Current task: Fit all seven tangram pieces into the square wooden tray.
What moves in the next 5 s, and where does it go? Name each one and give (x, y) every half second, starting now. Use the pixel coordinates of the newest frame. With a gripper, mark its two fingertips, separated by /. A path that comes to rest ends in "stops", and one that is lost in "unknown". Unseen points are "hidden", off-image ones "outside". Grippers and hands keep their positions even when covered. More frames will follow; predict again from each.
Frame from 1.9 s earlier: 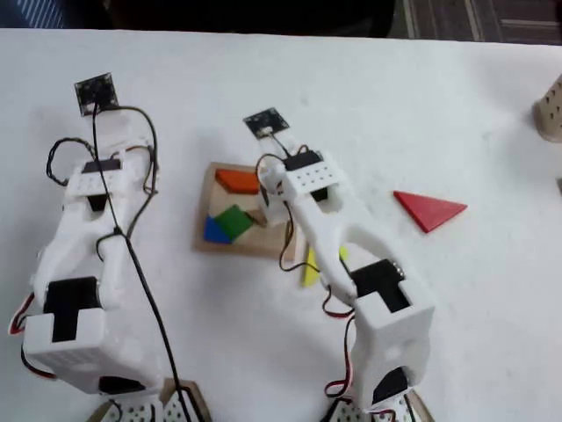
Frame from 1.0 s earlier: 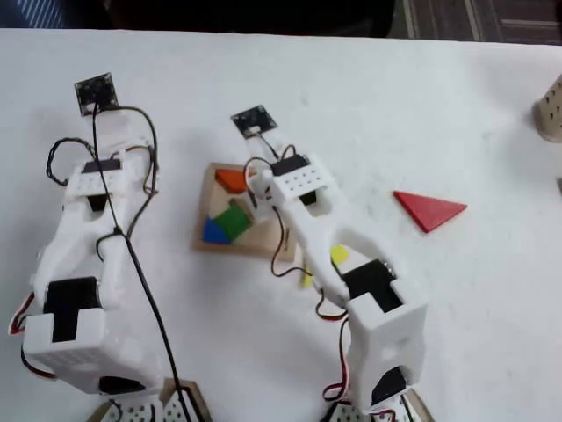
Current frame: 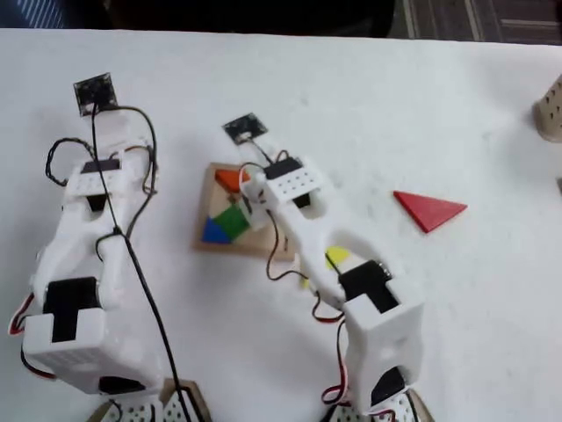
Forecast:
green square piece: (232, 222) (231, 222) (232, 222) hidden hidden hidden hidden hidden hidden hidden (262, 212)
right gripper: (252, 225)/(262, 218) (245, 222)/(256, 215) (249, 218)/(260, 210) (229, 236)/(249, 214) (228, 237)/(250, 215) (235, 236)/(258, 215) (253, 234)/(276, 215) (260, 234)/(282, 216) (257, 231)/(279, 212) (259, 223)/(280, 206) (272, 219)/(290, 204)

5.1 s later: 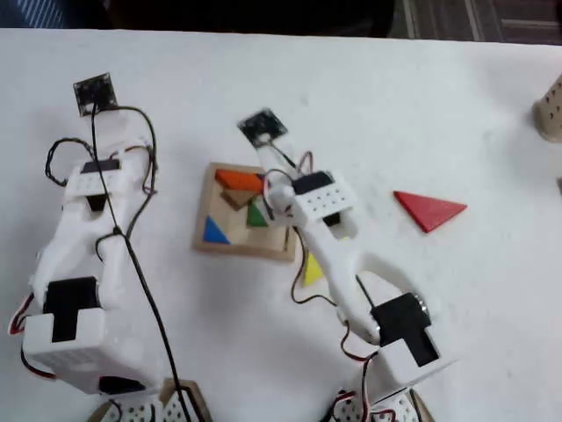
small brown triangle: (239, 198) (239, 198) (239, 198) (239, 198) hidden hidden hidden hidden hidden (253, 199) hidden
left gripper: (132, 169)/(145, 169) (132, 169)/(145, 169) (132, 169)/(145, 169) (132, 169)/(145, 169) (158, 177)/(171, 178) (192, 188)/(204, 190) (225, 199)/(237, 201) (203, 187)/(216, 189) (181, 175)/(194, 177) (160, 163)/(173, 164) (148, 162)/(161, 163)
right gripper: (275, 218)/(292, 204) (283, 226)/(293, 218) (278, 236)/(288, 229) (263, 239)/(273, 231) (277, 231)/(288, 223) (298, 220)/(309, 214) (319, 208)/(330, 204) (307, 215)/(318, 210) (296, 222)/(307, 216) (284, 229)/(295, 222) (272, 232)/(283, 223)

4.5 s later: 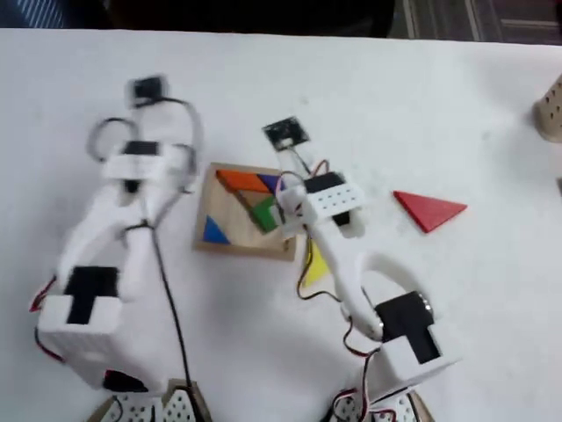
small blue triangle: (214, 233) (214, 233) (214, 233) (214, 233) (215, 232) (216, 231) (218, 228) (219, 224) (220, 222) hidden hidden
left gripper: (160, 163)/(173, 164) (148, 162)/(161, 163) (136, 161)/(149, 161) (126, 161)/(140, 160) stops
right gripper: (284, 229)/(295, 222) (272, 232)/(283, 223) (259, 235)/(271, 225) (247, 238)/(259, 227) (233, 243)/(246, 229) (229, 243)/(243, 229) (231, 242)/(246, 227) (226, 244)/(241, 226) (230, 239)/(246, 222) (224, 239)/(241, 221) (218, 238)/(236, 220)

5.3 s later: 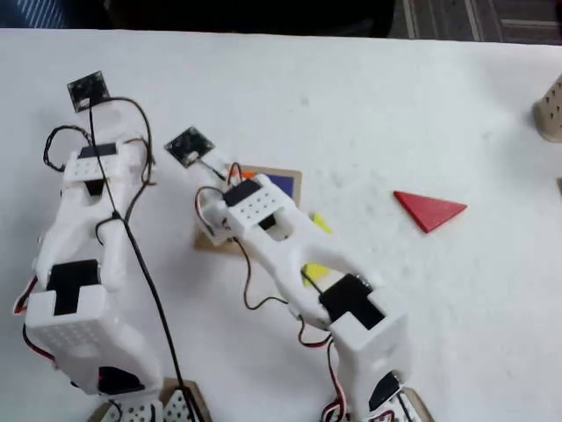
small blue triangle: hidden (232, 234) (221, 235) (219, 233) (218, 234) (217, 235) (217, 236) (213, 237) hidden hidden (246, 243)
right gripper: (216, 239)/(234, 221) (243, 226)/(258, 211) (234, 233)/(250, 218) (231, 226)/(247, 210) (227, 233)/(243, 217) (227, 238)/(242, 222) (228, 234)/(244, 217) (218, 242)/(234, 223) (223, 252)/(239, 233) (244, 235)/(259, 218) (254, 238)/(268, 222)

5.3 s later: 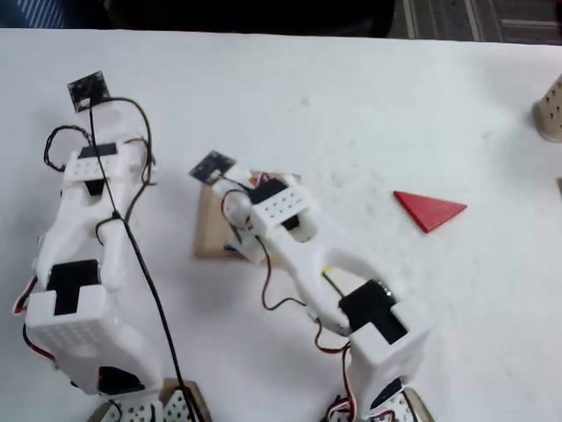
small blue triangle: (241, 245) hidden hidden hidden hidden hidden hidden hidden hidden hidden (305, 242)
left gripper: (129, 164)/(142, 164) (129, 164)/(142, 164) (129, 164)/(142, 164) (128, 164)/(142, 164) (112, 162)/(123, 157) (107, 162)/(119, 156) stops
right gripper: (249, 258)/(263, 240) (240, 259)/(249, 239) (230, 260)/(234, 238) (228, 257)/(230, 236) (225, 252)/(226, 232) (226, 246)/(227, 226) (229, 234)/(234, 215) (234, 226)/(244, 209) (254, 223)/(268, 211) (278, 221)/(296, 214) (285, 223)/(305, 219)

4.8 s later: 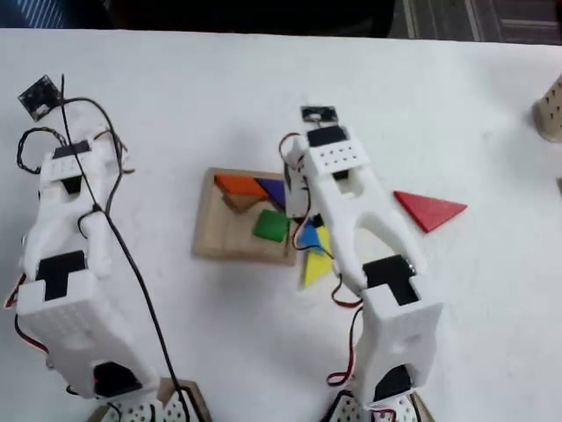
green square piece: (271, 226) (270, 225) (268, 225) (263, 223) (259, 222) (256, 222) stops
small blue triangle: (311, 238) (297, 248) (288, 253) (288, 253) (287, 253) (287, 254) (287, 255) hidden hidden hidden hidden
right gripper: (292, 220)/(313, 216) (275, 227)/(294, 223) (261, 232)/(279, 226) (252, 231)/(271, 223) (244, 230)/(262, 220) (255, 236)/(273, 225) (295, 251)/(312, 243) (287, 260)/(304, 249) (279, 268)/(296, 255) (271, 272)/(289, 257) (266, 257)/(284, 244)

